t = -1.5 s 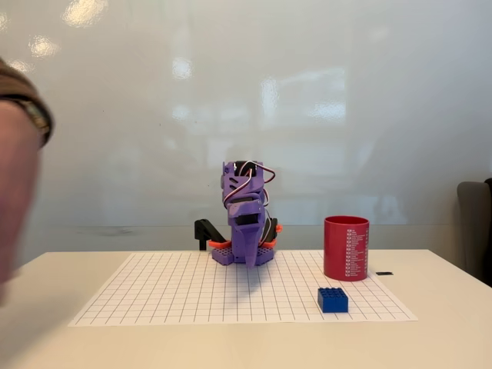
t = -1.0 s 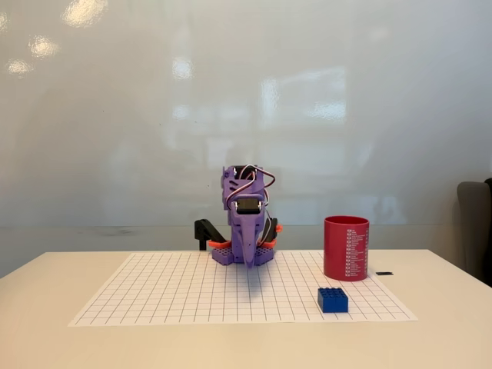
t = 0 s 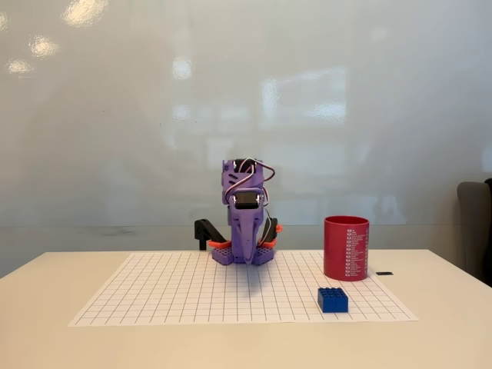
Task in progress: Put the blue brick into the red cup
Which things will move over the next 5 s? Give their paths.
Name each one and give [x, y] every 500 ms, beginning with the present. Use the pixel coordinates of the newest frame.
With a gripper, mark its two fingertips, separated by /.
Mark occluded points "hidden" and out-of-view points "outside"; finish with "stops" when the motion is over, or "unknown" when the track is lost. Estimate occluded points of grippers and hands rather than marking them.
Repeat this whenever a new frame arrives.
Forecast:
blue brick: [333, 300] [333, 300] [333, 300] [333, 300] [333, 300] [333, 300] [333, 300] [334, 301] [337, 305] [338, 299] [343, 269]
gripper: [250, 263]/[250, 263] [273, 250]/[273, 250] [325, 253]/[325, 253] [374, 270]/[374, 270] [357, 277]/[357, 277] [335, 283]/[335, 283] [340, 280]/[341, 282] [331, 287]/[331, 288] [327, 278]/[337, 305] [330, 289]/[343, 321] [337, 304]/[342, 312]

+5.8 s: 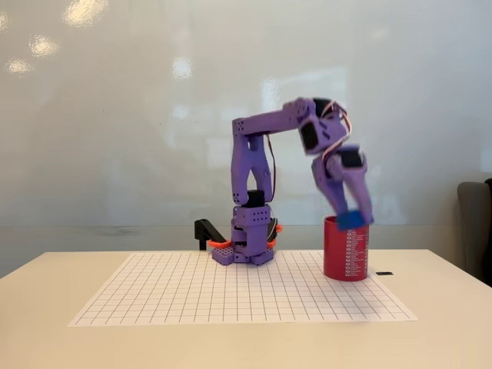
blue brick: [351, 220] [370, 202] [367, 198] [354, 201] hidden hidden hidden hidden hidden hidden hidden
gripper: [355, 232]/[367, 228] [379, 195]/[394, 189] [360, 212]/[375, 209] [343, 210]/[360, 207] [339, 210]/[373, 206] [352, 210]/[362, 208] [374, 219]/[374, 219] [274, 148]/[274, 148] [262, 169]/[262, 169] [265, 259]/[265, 259] [262, 269]/[262, 269]

